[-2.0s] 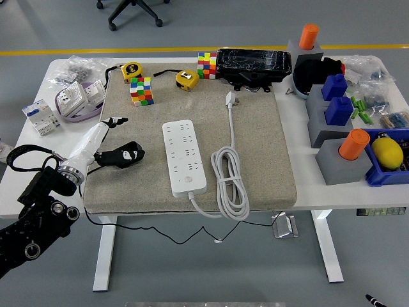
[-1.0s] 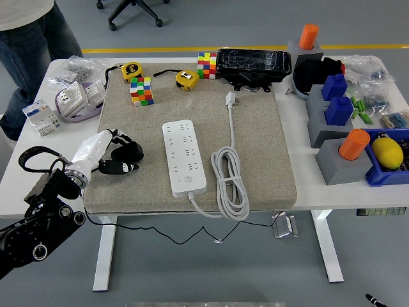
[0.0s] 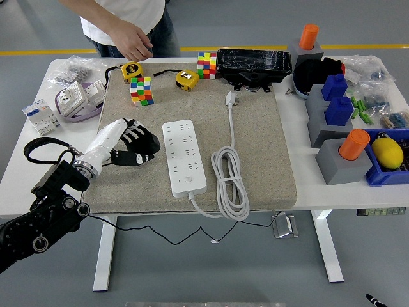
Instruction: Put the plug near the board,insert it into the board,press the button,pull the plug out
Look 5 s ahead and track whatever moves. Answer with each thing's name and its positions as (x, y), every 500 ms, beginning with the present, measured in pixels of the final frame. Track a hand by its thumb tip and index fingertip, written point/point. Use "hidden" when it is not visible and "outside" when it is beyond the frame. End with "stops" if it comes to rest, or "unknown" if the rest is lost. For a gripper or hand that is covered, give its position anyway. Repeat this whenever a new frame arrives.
black power adapter plug: (144, 146) (160, 146) (162, 151) (160, 153) (159, 155) (159, 156) (159, 156) (159, 155) (160, 153) (162, 151) (164, 150)
left robot hand: (153, 157)/(146, 130) (169, 158)/(163, 131) (170, 162)/(165, 134) (168, 163)/(163, 134) (168, 164)/(164, 130) (172, 144)/(161, 109) (172, 159)/(156, 132) (172, 169)/(157, 149) (177, 169)/(162, 148) (188, 166)/(174, 142) (200, 166)/(187, 141)
human hand on the left: (152, 47)/(152, 56) (169, 63)/(166, 73) (190, 93)/(184, 103) (198, 121)/(190, 130) stops
human hand on the right: outside (217, 22)/(222, 28) (237, 62)/(253, 68) (234, 67)/(247, 75) stops

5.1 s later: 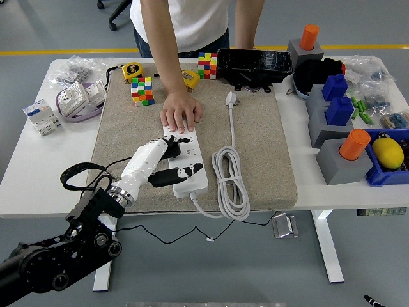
left robot hand: (203, 166)/(189, 141) (205, 166)/(193, 142) (213, 163)/(202, 137) (223, 177)/(217, 152) (201, 204)/(208, 174) (192, 209)/(199, 179) (188, 208)/(194, 179) (187, 206)/(193, 177) (184, 208)/(191, 178) (190, 196)/(195, 168) (194, 163)/(194, 146)

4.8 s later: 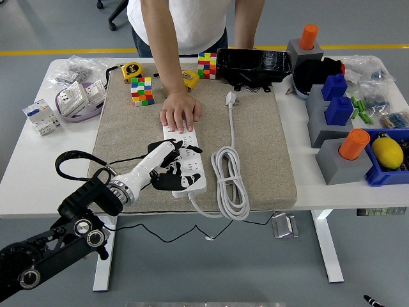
left robot hand: (200, 175)/(202, 152) (185, 145)/(181, 137) (179, 139)/(175, 134) (189, 161)/(187, 146) (183, 184)/(190, 156) (177, 197)/(187, 167) (179, 205)/(189, 176) (178, 208)/(188, 179) (183, 193)/(191, 164) (185, 147)/(179, 128) (182, 149)/(173, 120)

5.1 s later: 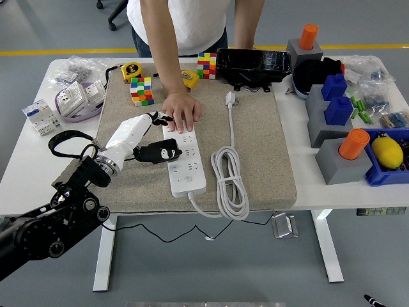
black power adapter plug: (164, 151) (164, 151) (164, 151) (163, 146) (150, 141) (135, 150) (135, 156) stops
left robot hand: (181, 152)/(173, 120) (178, 160)/(169, 132) (174, 161)/(168, 136) (170, 154)/(166, 130) (157, 148)/(153, 125) (143, 155)/(139, 135) (147, 157)/(140, 135) (140, 139)/(127, 120) (110, 109)/(98, 101) (85, 99)/(74, 92) (76, 95)/(65, 89)
human hand on the left: (196, 121)/(190, 131) (196, 121)/(190, 131) (196, 121)/(190, 131) (196, 121)/(191, 131) (192, 93)/(187, 103) (184, 49)/(180, 60) outside outside outside outside outside
human hand on the right: (234, 67)/(247, 75) (234, 67)/(247, 75) (234, 67)/(247, 75) (234, 67)/(247, 75) (234, 67)/(247, 75) (215, 53)/(226, 58) (133, 32)/(141, 36) (54, 33)/(62, 40) outside outside outside

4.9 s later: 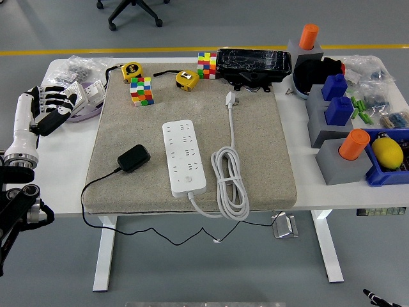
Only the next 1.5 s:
left robot hand: (75, 95)/(65, 88) (76, 98)/(65, 92) (77, 102)/(67, 96) (85, 106)/(75, 101)

